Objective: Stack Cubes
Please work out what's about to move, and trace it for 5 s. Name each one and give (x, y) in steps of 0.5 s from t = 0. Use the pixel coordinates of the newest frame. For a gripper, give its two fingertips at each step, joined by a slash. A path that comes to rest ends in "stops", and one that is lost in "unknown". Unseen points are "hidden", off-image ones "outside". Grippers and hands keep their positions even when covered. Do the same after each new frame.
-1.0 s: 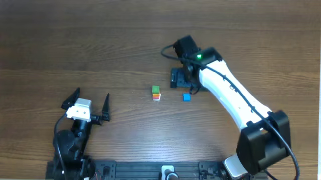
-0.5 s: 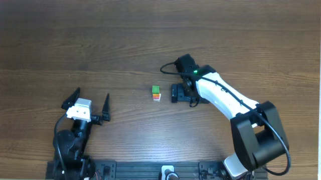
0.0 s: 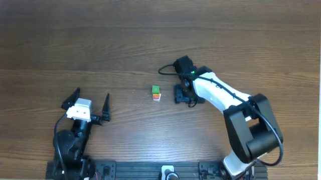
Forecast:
robot's right gripper: (180, 98)/(195, 98) (183, 97)/(190, 97) (185, 97)/(188, 97) (173, 80)/(177, 79) (156, 87)/(160, 86) stops

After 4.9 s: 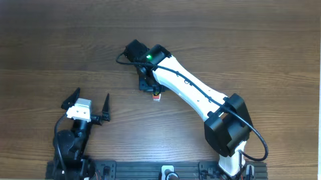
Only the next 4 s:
robot's right gripper: (155, 87)/(159, 87) (146, 87)/(168, 86) (163, 57)/(187, 58) (218, 49)/(245, 53) (236, 73)/(265, 79) (222, 89)/(250, 89) (217, 94)/(243, 93) stops

